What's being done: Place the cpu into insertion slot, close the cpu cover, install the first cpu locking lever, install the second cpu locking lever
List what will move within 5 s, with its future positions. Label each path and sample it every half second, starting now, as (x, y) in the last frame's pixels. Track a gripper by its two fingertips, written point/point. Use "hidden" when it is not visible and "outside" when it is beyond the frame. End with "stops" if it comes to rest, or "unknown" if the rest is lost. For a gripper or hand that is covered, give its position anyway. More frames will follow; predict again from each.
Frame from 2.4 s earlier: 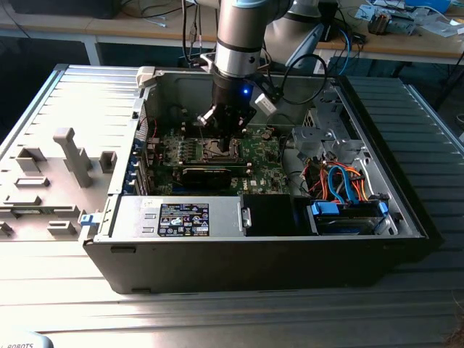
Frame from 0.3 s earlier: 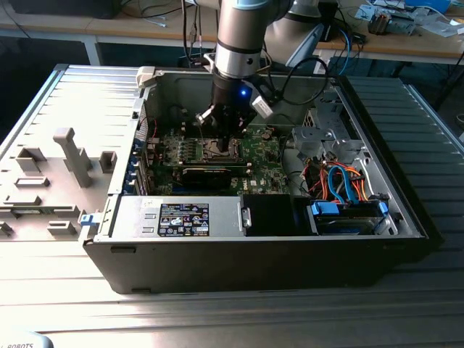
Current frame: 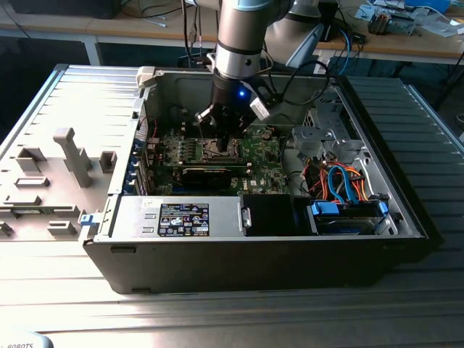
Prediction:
gripper: (222, 150)/(222, 150) (222, 150)/(221, 150) (221, 150)/(221, 150) (221, 150)/(221, 150) (221, 150)/(221, 150) (226, 150)/(225, 150) (226, 149)/(226, 149) (226, 147)/(225, 147) (223, 145)/(223, 145) (218, 144)/(218, 144) (216, 143)/(216, 143)

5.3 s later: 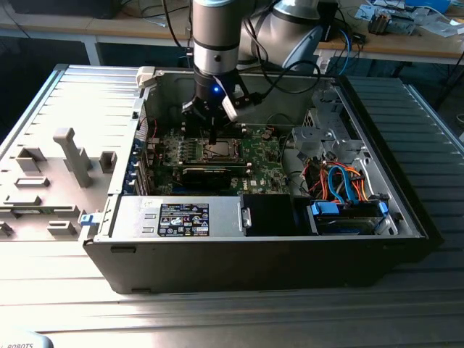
metal cpu locking lever: (201, 131) (201, 131) (201, 131) (201, 131) (202, 130) (205, 130) (209, 130) (212, 130) (216, 130) stops
gripper: (215, 143)/(215, 143) (209, 142)/(209, 142) (203, 141)/(203, 141) (198, 138)/(198, 138) (196, 136)/(196, 136) (195, 133)/(195, 133) (195, 130)/(194, 130) (195, 127)/(194, 127) (192, 125)/(191, 125) (192, 125)/(191, 125) (196, 126)/(196, 126)

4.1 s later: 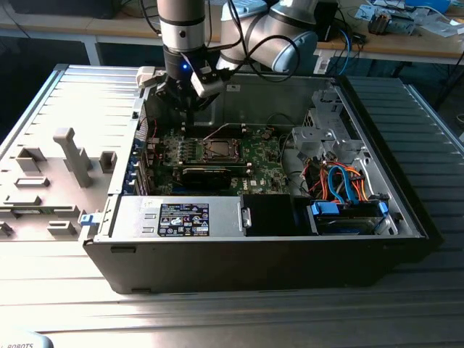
gripper: (192, 125)/(191, 125) (192, 125)/(191, 125) (198, 126)/(198, 126) (203, 126)/(203, 126) (206, 128)/(205, 128) (209, 130)/(208, 130) (212, 132)/(211, 132) (214, 134)/(214, 134) (217, 136)/(216, 136) (218, 137)/(218, 137) (220, 138)/(220, 138)

